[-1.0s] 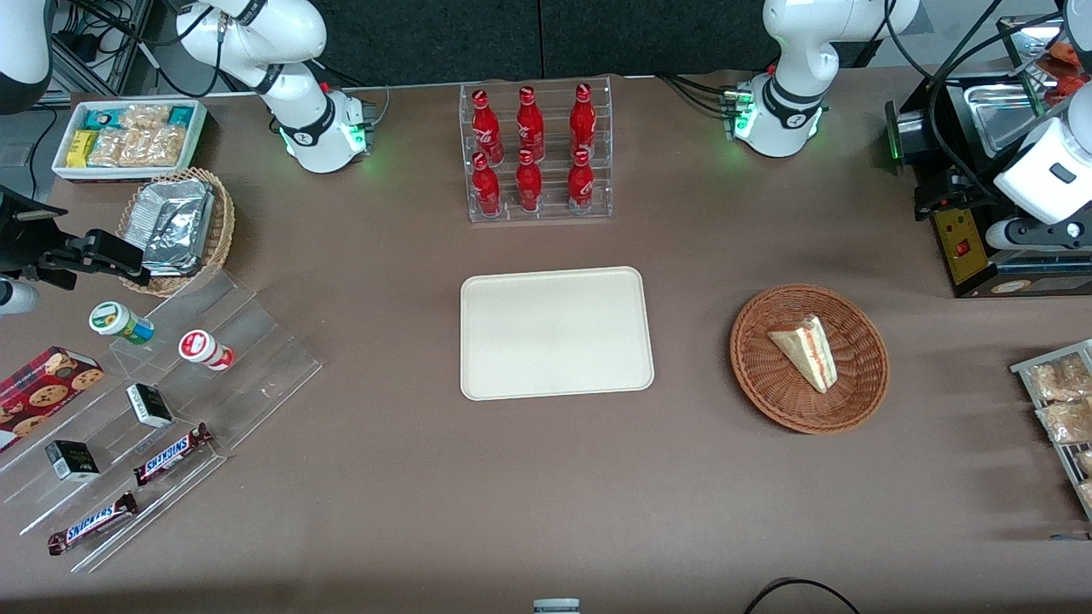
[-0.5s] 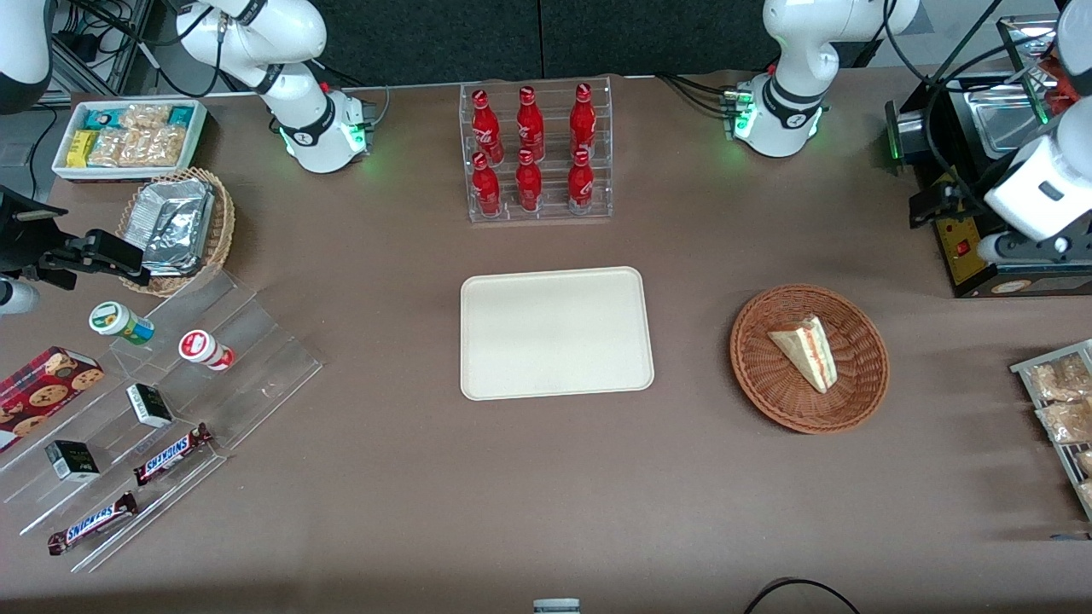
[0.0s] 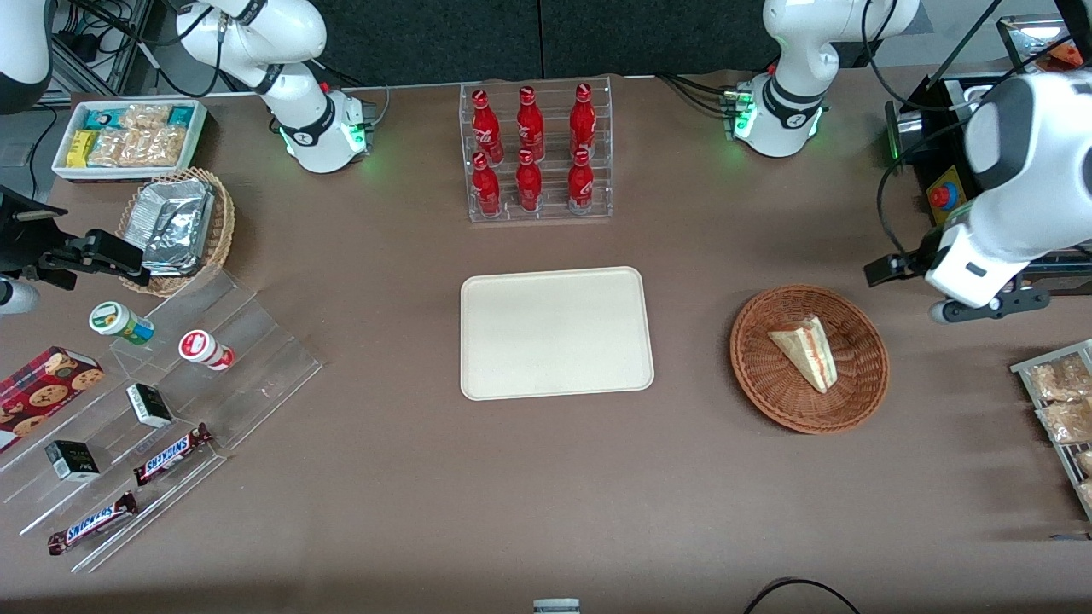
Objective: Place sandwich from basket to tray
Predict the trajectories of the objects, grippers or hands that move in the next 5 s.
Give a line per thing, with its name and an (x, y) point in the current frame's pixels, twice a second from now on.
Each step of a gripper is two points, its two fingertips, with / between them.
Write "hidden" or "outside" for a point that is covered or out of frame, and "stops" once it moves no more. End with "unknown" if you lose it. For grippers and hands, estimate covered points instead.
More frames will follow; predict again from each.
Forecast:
triangular sandwich: (807, 351) (807, 351) (807, 351) (807, 351) (807, 351) (808, 349) (814, 320) (710, 304) (629, 303) (586, 311) (572, 318)
gripper: (872, 281)/(929, 270) (832, 317)/(872, 292) (796, 340)/(833, 315) (788, 345)/(825, 320) (790, 343)/(812, 327) (799, 337)/(808, 331) (806, 293)/(814, 290) (699, 269)/(708, 267) (620, 272)/(628, 271) (580, 284)/(587, 283) (561, 300)/(568, 299)

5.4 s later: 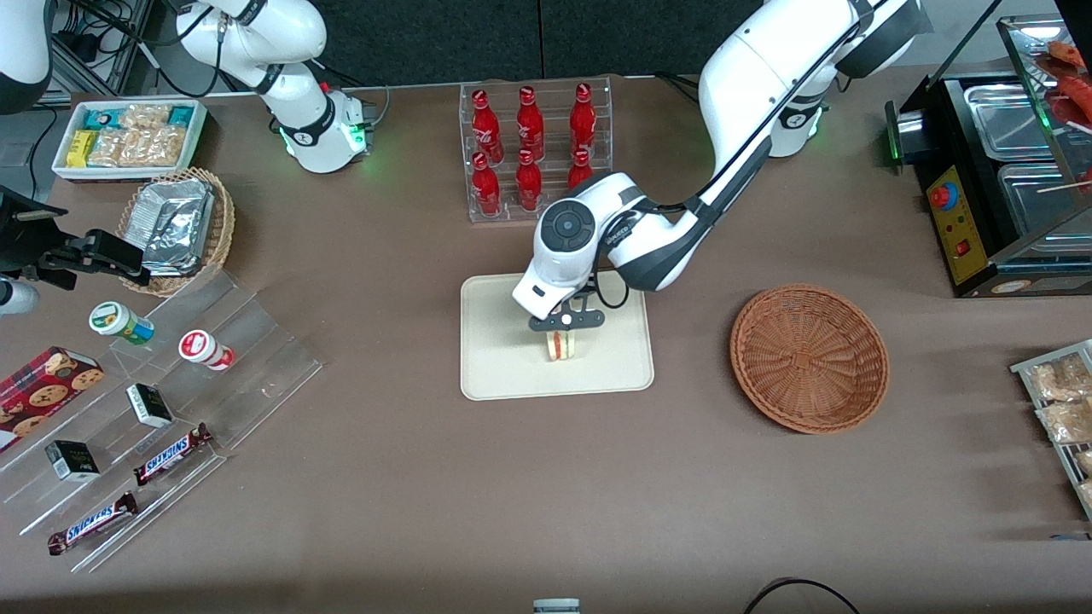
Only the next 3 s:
gripper: (554, 302)/(561, 301) (556, 304)/(563, 304) (547, 306)/(573, 303) (551, 302)/(597, 293) (621, 289)/(672, 271) (750, 269)/(812, 255) (829, 243)/(896, 237)

